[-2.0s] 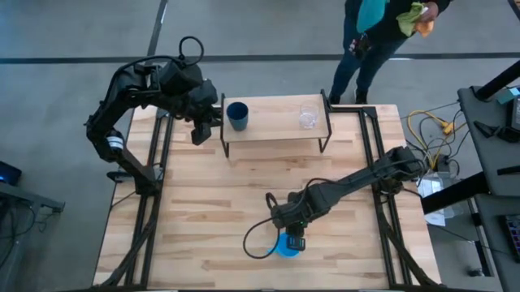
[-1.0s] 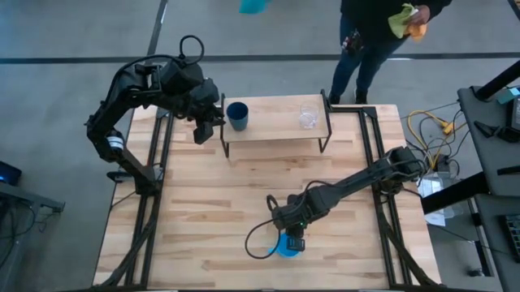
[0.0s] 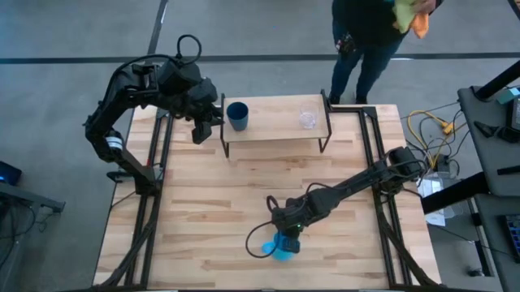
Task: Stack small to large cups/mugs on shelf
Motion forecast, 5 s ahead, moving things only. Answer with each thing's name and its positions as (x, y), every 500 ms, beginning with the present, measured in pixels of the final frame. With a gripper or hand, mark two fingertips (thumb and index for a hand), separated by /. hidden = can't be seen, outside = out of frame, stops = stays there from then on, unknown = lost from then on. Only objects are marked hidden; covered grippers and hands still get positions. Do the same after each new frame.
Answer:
bright blue mug: (280, 247) (275, 191) (278, 141) (279, 123) (277, 115) stops
teal cloth: hidden hidden (422, 20) (436, 28) (447, 30) hidden hidden hidden hidden hidden hidden
green cloth: (405, 13) (419, 8) (446, 4) hidden hidden hidden hidden hidden hidden hidden hidden
orange cloth: (420, 24) (428, 17) (452, 8) hidden hidden hidden hidden hidden hidden hidden hidden
hand on the left: outside outside (411, 15)/(408, 22) (442, 20)/(435, 27) (465, 24)/(455, 30) outside outside outside outside outside outside
hand on the right: (414, 2)/(411, 11) (430, 2)/(426, 10) (456, 3)/(453, 12) outside outside outside outside outside outside outside outside
robot's left gripper: (223, 116)/(224, 122) (217, 115)/(218, 120) (216, 117)/(217, 123) (215, 111)/(217, 117) (215, 111)/(217, 116) (216, 110)/(217, 116) (216, 110)/(217, 116) (216, 110)/(217, 116) (216, 111)/(217, 116) (196, 101)/(197, 106) (171, 103)/(173, 107)
robot's right gripper: (282, 234)/(282, 234) (279, 192)/(279, 191) (287, 128)/(287, 128) (289, 105)/(289, 105) (279, 106)/(279, 105) (280, 104)/(281, 102) (279, 102)/(281, 96) (282, 97)/(285, 91) (299, 90)/(303, 84) (322, 113)/(324, 107) (332, 133)/(334, 126)

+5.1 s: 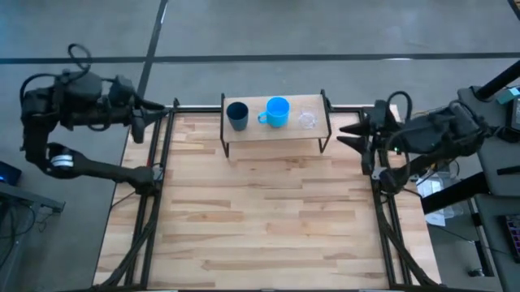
robot's left gripper: (167, 106)/(169, 110) (168, 127)/(170, 130) (179, 148)/(179, 152) (193, 163)/(192, 167) (200, 169)/(198, 174) (203, 171)/(201, 175) (205, 172)/(204, 176) (209, 174)/(207, 178) stops
robot's right gripper: (337, 136)/(339, 129) (323, 161)/(325, 155) (316, 176)/(317, 171) (321, 183)/(320, 177) (318, 187)/(318, 182) (318, 188)/(318, 183) (317, 190)/(317, 185) (317, 190)/(317, 186) (317, 190)/(317, 185) (329, 179)/(328, 175) (335, 174)/(334, 170)

